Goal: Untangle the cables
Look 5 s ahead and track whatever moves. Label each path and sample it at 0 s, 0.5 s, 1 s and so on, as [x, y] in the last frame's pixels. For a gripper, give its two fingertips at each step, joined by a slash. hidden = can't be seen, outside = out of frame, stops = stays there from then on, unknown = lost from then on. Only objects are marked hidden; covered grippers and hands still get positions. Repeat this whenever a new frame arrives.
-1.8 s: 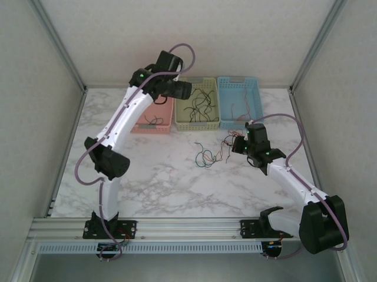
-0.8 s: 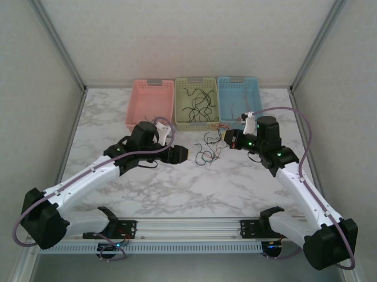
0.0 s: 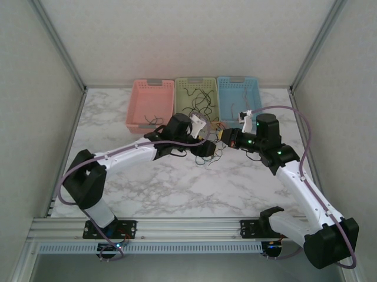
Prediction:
green cable: [204, 156] [201, 158] [199, 159] [195, 159] [193, 157] [192, 157] [193, 158] [194, 159] [195, 159] [194, 158] [192, 156]
orange-red cable: [217, 140] [206, 154] [195, 168] [177, 177] [168, 179] [170, 176] [174, 172] [178, 167] [183, 166] [175, 162] [160, 155]
long black cable: [215, 143] [204, 150] [193, 156] [186, 167] [184, 173] [185, 168] [188, 161] [190, 154] [193, 151] [200, 143] [210, 132]
short black cable: [214, 142] [203, 150] [191, 157] [180, 167] [176, 171] [178, 169] [182, 165] [186, 162] [189, 160] [181, 154] [165, 145]
robot's left gripper: [204, 139]/[216, 145] [209, 140]/[209, 140] [189, 142]/[189, 142] [170, 148]/[170, 148] [168, 150]/[168, 150] [169, 149]/[169, 149] [169, 150]/[169, 150] [139, 141]/[159, 143] [153, 165]/[172, 166] [165, 163]/[180, 165] [156, 153]/[156, 153]
robot's right gripper: [218, 134]/[218, 134] [218, 135]/[218, 135] [217, 134]/[227, 137] [205, 145]/[212, 146] [184, 159]/[190, 153] [170, 168]/[174, 157] [165, 158]/[165, 158] [176, 141]/[177, 140] [189, 133]/[189, 133] [191, 134]/[191, 134] [215, 119]/[215, 119]

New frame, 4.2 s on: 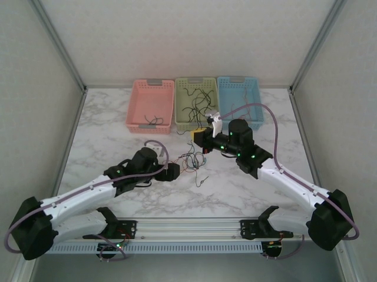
orange-red cable: [184, 166] [169, 159] [154, 152] [138, 154] [121, 157] [138, 162] [147, 165] [149, 165] stops
long black cable: [193, 150] [204, 139] [215, 127] [239, 126] [268, 128] [251, 92] [222, 62] [209, 71] [203, 91] [201, 102] [200, 109]
short black cable: [190, 159] [174, 150] [159, 141] [146, 145] [133, 152] [139, 154] [147, 158] [149, 159] [151, 159] stops
robot's left gripper: [157, 163]/[176, 165] [171, 162]/[172, 162] [135, 146]/[135, 146] [116, 151]/[116, 151] [109, 151]/[110, 151] [122, 151]/[122, 151] [131, 153]/[132, 153] [134, 154]/[134, 154] [136, 155]/[136, 155] [137, 155]/[138, 155] [139, 155]/[140, 155]
robot's right gripper: [190, 133]/[190, 133] [194, 133]/[194, 133] [240, 113]/[240, 113] [260, 117]/[261, 117] [266, 118]/[266, 119] [249, 86]/[249, 86] [228, 36]/[228, 36] [209, 52]/[209, 52] [192, 74]/[192, 74] [189, 80]/[198, 82] [200, 86]/[208, 85]

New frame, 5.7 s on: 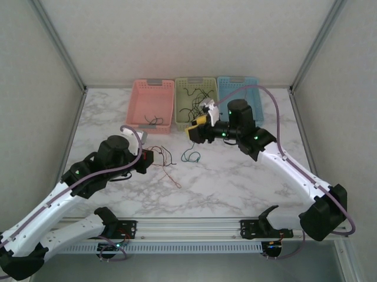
orange-red cable: [163, 165] [161, 160] [156, 156] [147, 152] [121, 147] [149, 157] [167, 124] [221, 84] [233, 90] [230, 109] [230, 109]
short black cable: [166, 156] [166, 151] [173, 148] [184, 139] [222, 101] [206, 98] [197, 101] stops
robot's left gripper: [150, 149]/[151, 150] [152, 146]/[153, 146] [153, 146]/[154, 146] [121, 144]/[121, 144] [108, 147]/[108, 147] [124, 144]/[125, 144] [156, 120]/[156, 120] [218, 62]/[218, 62] [225, 81]/[230, 80] [217, 85]/[234, 87] [157, 95]/[178, 98]
robot's right gripper: [185, 131]/[191, 123] [174, 158]/[179, 149] [170, 157]/[171, 156] [201, 134]/[202, 134] [221, 94]/[221, 94] [204, 88]/[214, 88] [223, 86]/[236, 87] [245, 124]/[258, 126] [247, 131]/[260, 133] [242, 132]/[255, 134] [199, 152]/[211, 151]

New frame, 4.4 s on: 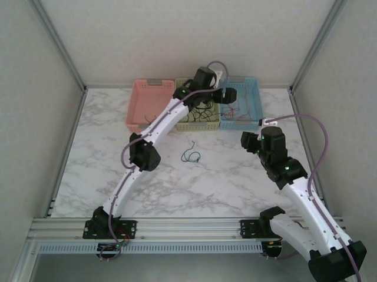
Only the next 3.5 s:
green cable: [191, 155] [191, 155] [191, 156] [191, 157] [171, 128] [151, 103] [149, 108] [148, 110]
robot's left gripper: [218, 91]/[235, 92] [169, 87]/[189, 90] [115, 125]/[138, 126] [114, 132]/[137, 132] [111, 134]/[134, 133] [108, 141]/[132, 137] [95, 146]/[119, 137] [93, 148]/[114, 142]
robot's right gripper: [245, 132]/[257, 134] [204, 150]/[216, 149] [189, 154]/[199, 154] [188, 156]/[189, 156] [172, 128]/[172, 128] [145, 99]/[157, 99] [177, 110]/[191, 107] [240, 143]/[255, 143]

